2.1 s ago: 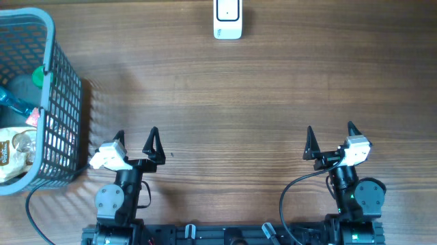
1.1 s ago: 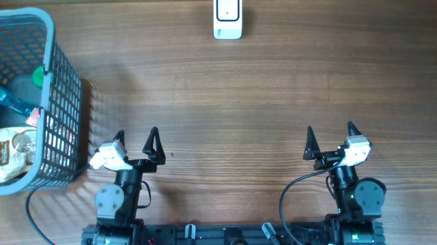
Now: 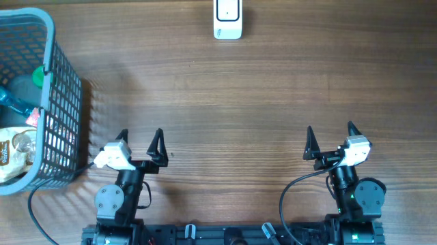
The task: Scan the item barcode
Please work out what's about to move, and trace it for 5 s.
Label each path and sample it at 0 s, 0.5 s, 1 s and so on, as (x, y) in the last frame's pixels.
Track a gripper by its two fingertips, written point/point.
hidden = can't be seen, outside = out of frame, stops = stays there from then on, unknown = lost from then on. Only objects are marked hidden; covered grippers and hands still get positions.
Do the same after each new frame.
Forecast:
robot's left gripper: (127, 130)/(158, 130) (107, 95)/(147, 94) (40, 54)/(82, 29) outside outside outside outside outside outside outside outside

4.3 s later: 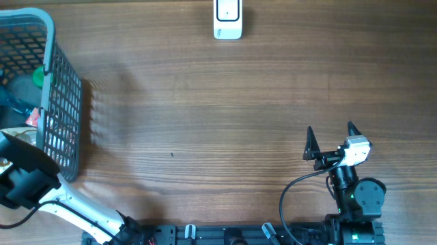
blue mouthwash bottle: (12, 101) (13, 100) (13, 99) (7, 92) (1, 79) (7, 40) (26, 6) hidden (184, 29) (206, 70) (199, 80)
robot's left gripper: outside outside outside outside outside outside outside outside (168, 20)/(174, 15) (197, 53)/(204, 51) (188, 66)/(194, 62)

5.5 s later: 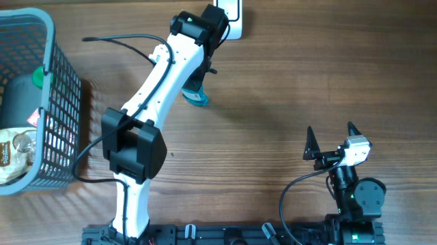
white and brown snack pouch: (11, 154) (11, 154) (11, 154) hidden hidden (11, 154) (16, 140) (24, 116) (88, 114) (152, 113) (156, 109)
robot's left gripper: (186, 84)/(188, 78) (195, 94)/(197, 81) (195, 103)/(199, 73) (154, 48)/(159, 3) outside (32, 175)/(28, 145) (27, 154)/(25, 144) outside (158, 79)/(165, 69) (140, 107)/(151, 99) (121, 117)/(146, 95)

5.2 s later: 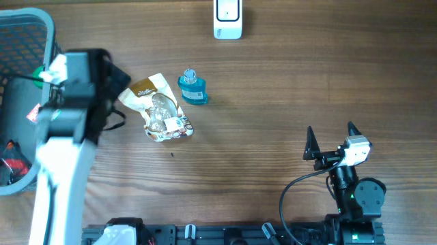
small red and white pack: (37, 115) (37, 115) hidden hidden (87, 72) hidden hidden hidden (159, 58) stops
robot's left gripper: (93, 106)/(116, 77) outside (32, 136)/(39, 105) (45, 126)/(47, 120) outside (131, 79)/(140, 75) (137, 54)/(144, 50) (110, 57)/(141, 35) outside outside/(1, 61) (33, 95)/(55, 70)

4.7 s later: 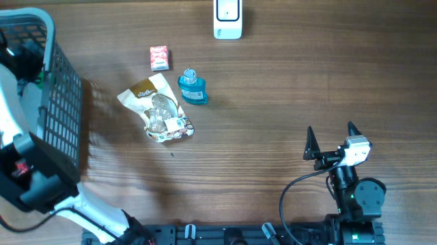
green-lidded jar: (44, 78) hidden hidden hidden hidden (20, 59) (140, 38) (237, 73) hidden hidden hidden
robot's left gripper: (20, 84)/(44, 57) (34, 94)/(56, 69) (45, 97)/(64, 73) (47, 89)/(59, 72) (38, 93)/(51, 75) outside/(2, 43) (113, 22)/(133, 8) (234, 71)/(257, 71) (241, 99)/(258, 91) (236, 120)/(241, 102) (236, 126)/(248, 98)

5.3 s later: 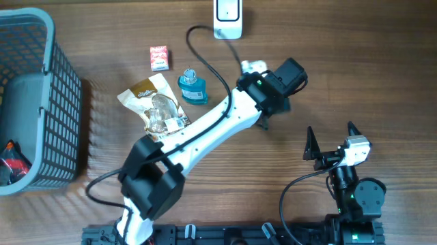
blue mouthwash bottle: (193, 89) (193, 89) (193, 89) (193, 89) (193, 89) (192, 91) (193, 100) (196, 118) (198, 132) stops
green-lidded jar: hidden (240, 111) (241, 112) (242, 112) (240, 112) (255, 116) (267, 118) stops
robot's left gripper: (241, 107)/(276, 101) (232, 94)/(257, 112) (236, 95)/(261, 112) (240, 98)/(264, 115) (238, 103)/(254, 113) (235, 112)/(252, 103) (256, 128)/(273, 102) (233, 70)/(266, 59) outside (12, 151)/(33, 118) outside/(22, 139)

